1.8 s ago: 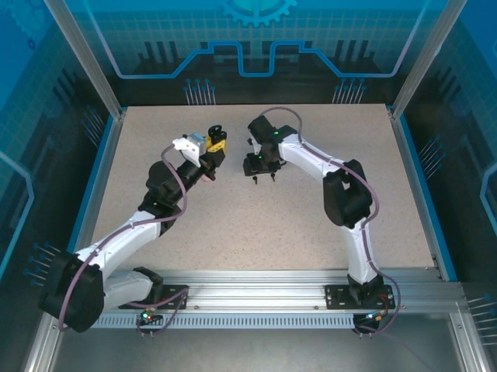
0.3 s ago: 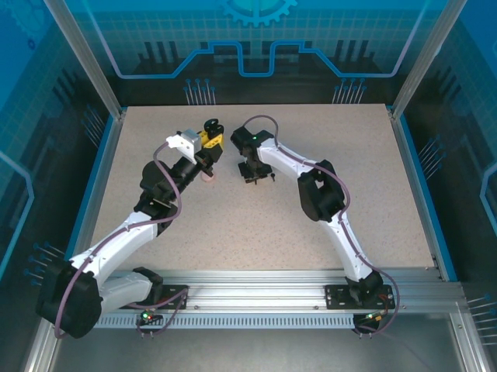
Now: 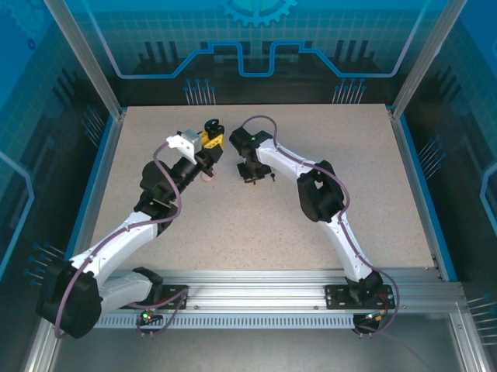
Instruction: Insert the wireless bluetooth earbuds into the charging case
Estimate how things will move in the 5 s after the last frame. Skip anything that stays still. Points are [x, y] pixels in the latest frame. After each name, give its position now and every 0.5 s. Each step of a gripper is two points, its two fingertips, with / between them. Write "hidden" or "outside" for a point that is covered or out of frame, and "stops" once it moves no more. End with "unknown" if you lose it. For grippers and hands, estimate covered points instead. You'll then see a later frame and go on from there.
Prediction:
black charging case: [214, 128] [216, 129] [215, 131] [216, 131] [216, 131] [217, 132] [219, 133] [234, 144] [250, 145] [257, 144] [257, 145]
black earbud: [254, 181] [257, 172] [264, 196] [266, 205] [265, 206] [265, 206] [266, 193] hidden hidden hidden hidden
robot's left gripper: [216, 132]/[221, 136] [218, 134]/[223, 137] [218, 135]/[222, 139] [218, 135]/[223, 139] [218, 135]/[223, 139] [218, 136]/[223, 139] [221, 137]/[226, 141] [235, 148]/[239, 152] [257, 148]/[260, 154] stops
robot's right gripper: [252, 180]/[255, 179] [255, 171]/[257, 170] [263, 196]/[265, 195] [262, 205]/[267, 202] [261, 205]/[267, 202] [262, 204]/[265, 203] [264, 189]/[266, 188] [283, 132]/[285, 132] [270, 121]/[271, 120] [258, 137]/[259, 136] [260, 141]/[261, 141]

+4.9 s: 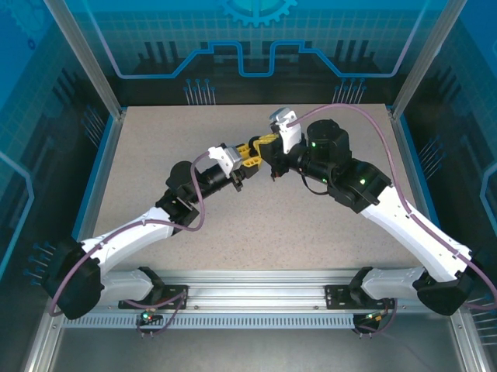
black charging case: [257, 145] [257, 145] [257, 145] [256, 145] [249, 146] [245, 146] stops
robot's left gripper: [258, 149]/[262, 154] [258, 150]/[262, 155] [259, 150]/[262, 156] [257, 149]/[261, 154] [252, 150]/[256, 155] [246, 149]/[250, 154] stops
robot's right gripper: [259, 142]/[260, 142] [258, 142]/[258, 142] [256, 147]/[257, 147] [254, 139]/[269, 130] [290, 125]/[306, 126] [272, 172]/[283, 171] [268, 171]/[278, 170] [268, 175]/[276, 174] stops

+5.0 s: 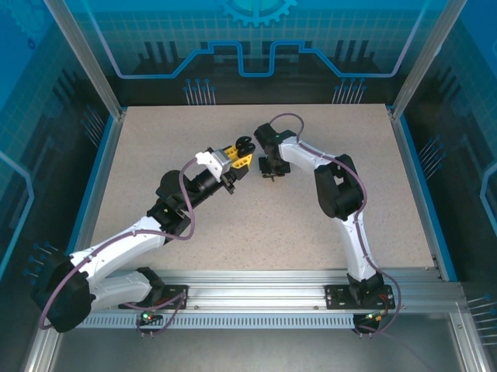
black charging case: [245, 146] [245, 146] [246, 147] [250, 148] [255, 145] [256, 144] [256, 144] [257, 144] [258, 145] [261, 150] [267, 158]
black earbud: [244, 151] [244, 151] [245, 152] [248, 153] [254, 150] [254, 149] [255, 148] [256, 149] [257, 149] [260, 154] hidden
black earbud: [273, 177] [275, 176] hidden hidden hidden hidden hidden hidden [263, 147] [266, 152] hidden
robot's left gripper: [246, 149]/[250, 154] [246, 149]/[250, 154] [246, 150]/[250, 155] [251, 153]/[255, 158] [257, 149]/[260, 153] [258, 147]/[262, 152] [258, 147]/[262, 152] [258, 148]/[262, 152] [258, 148]/[262, 153] [264, 155]/[267, 160] [266, 156]/[269, 161]
robot's right gripper: [269, 176]/[274, 175] [273, 179]/[275, 178] [280, 152]/[282, 152] [295, 118]/[298, 118] [272, 129]/[275, 128] [262, 132]/[264, 132] [260, 136]/[262, 136] [258, 140]/[265, 138] [270, 117]/[286, 114] [262, 118]/[274, 117] [258, 138]/[265, 136]

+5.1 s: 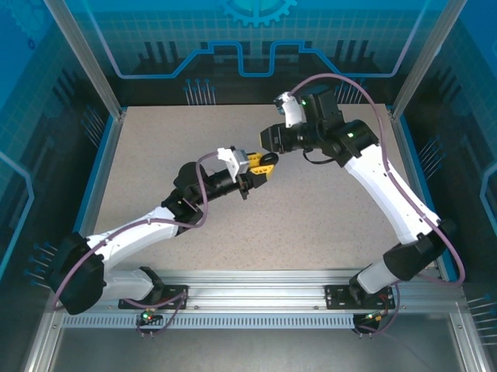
black charging case: [269, 160] [267, 163] [272, 176] [274, 176] [269, 179] stops
robot's left gripper: [268, 159]/[271, 164] [266, 161]/[270, 165] [270, 183]/[274, 184] [277, 181]/[281, 180] [268, 181]/[272, 180] [264, 182]/[275, 180] [246, 179]/[262, 176] [228, 155]/[252, 154] [204, 155]/[230, 162] [174, 160]/[203, 166] [160, 172]/[188, 173]
robot's right gripper: [261, 140]/[268, 138] [300, 152]/[315, 155] [303, 185]/[318, 188] [305, 182]/[320, 185] [307, 181]/[322, 184] [307, 181]/[322, 184] [308, 179]/[323, 182] [309, 177]/[328, 181] [319, 172]/[348, 178] [350, 169]/[379, 176] [346, 175]/[373, 181]

